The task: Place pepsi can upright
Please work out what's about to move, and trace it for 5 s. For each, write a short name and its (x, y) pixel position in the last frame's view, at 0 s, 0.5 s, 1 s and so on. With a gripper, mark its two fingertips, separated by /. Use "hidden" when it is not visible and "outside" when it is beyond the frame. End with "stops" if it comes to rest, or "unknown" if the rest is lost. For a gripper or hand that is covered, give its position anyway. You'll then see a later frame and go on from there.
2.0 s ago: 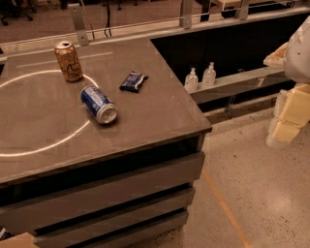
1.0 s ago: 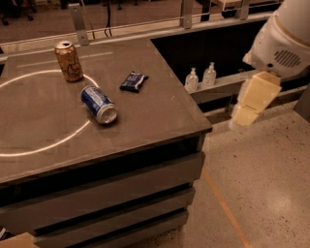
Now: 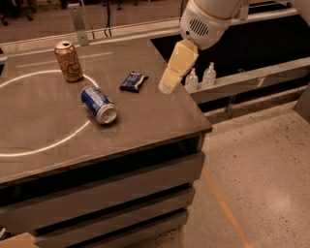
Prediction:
blue pepsi can: (99, 105) (99, 105) (99, 105) (99, 105) (99, 105) (99, 105) (99, 105) (99, 105) (99, 105) (100, 104) (95, 96)
robot gripper: (164, 91)/(199, 33) (159, 89)/(197, 34) (141, 86)/(188, 46) (116, 82)/(167, 55) (93, 84)/(149, 62) (77, 90)/(132, 69) (66, 98)/(122, 77) (66, 103)/(119, 82) (70, 107)/(116, 89) (79, 107)/(109, 93) (77, 99)/(99, 85)

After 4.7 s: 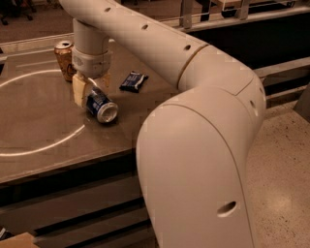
blue pepsi can: (100, 104) (93, 92) (86, 80) (81, 70) (79, 70) (77, 74) (72, 80) (70, 85) (69, 91) (70, 94) (70, 97)
robot gripper: (82, 107)/(106, 94) (75, 95)/(96, 81) (68, 82)/(86, 69) (63, 71)/(76, 56) (62, 71)/(71, 55) (60, 76)/(68, 59) (57, 83)/(64, 63) (56, 87)/(63, 66) (56, 93)/(64, 73) (57, 95)/(65, 75) (57, 98)/(65, 78)

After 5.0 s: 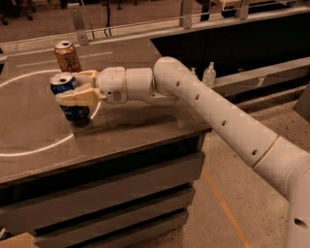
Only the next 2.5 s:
robot gripper: (57, 98)/(65, 78) (58, 101)/(66, 80) (60, 104)/(67, 81) (66, 121)/(78, 75) (79, 126)/(92, 75) (89, 127)/(102, 76)

